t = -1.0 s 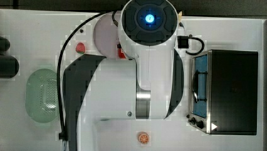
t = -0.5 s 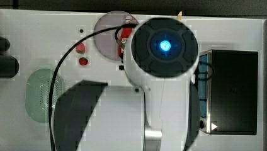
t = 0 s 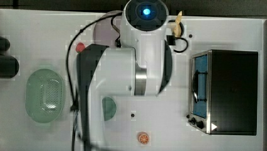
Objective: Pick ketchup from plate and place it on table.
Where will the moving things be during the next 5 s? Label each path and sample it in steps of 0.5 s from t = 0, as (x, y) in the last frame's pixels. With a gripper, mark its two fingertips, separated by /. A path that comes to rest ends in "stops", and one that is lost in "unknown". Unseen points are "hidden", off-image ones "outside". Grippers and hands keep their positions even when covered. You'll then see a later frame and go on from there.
red ketchup bottle: hidden hidden hidden hidden hidden hidden (126, 40) hidden hidden (147, 81) hidden
robot gripper: (130, 43)/(153, 44) (127, 43)/(147, 41) (122, 43)/(139, 37) (119, 42)/(134, 34) (119, 41)/(133, 35) (120, 41)/(131, 35) (121, 38)/(133, 33) (129, 38)/(144, 33) (142, 51)/(157, 49) (144, 72)/(157, 73) (140, 81)/(154, 83)

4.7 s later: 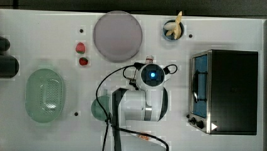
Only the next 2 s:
robot gripper: (141, 81)/(154, 83) (139, 81)/(155, 83) (139, 73)/(158, 75) (140, 48)/(163, 51) (138, 33)/(165, 35)

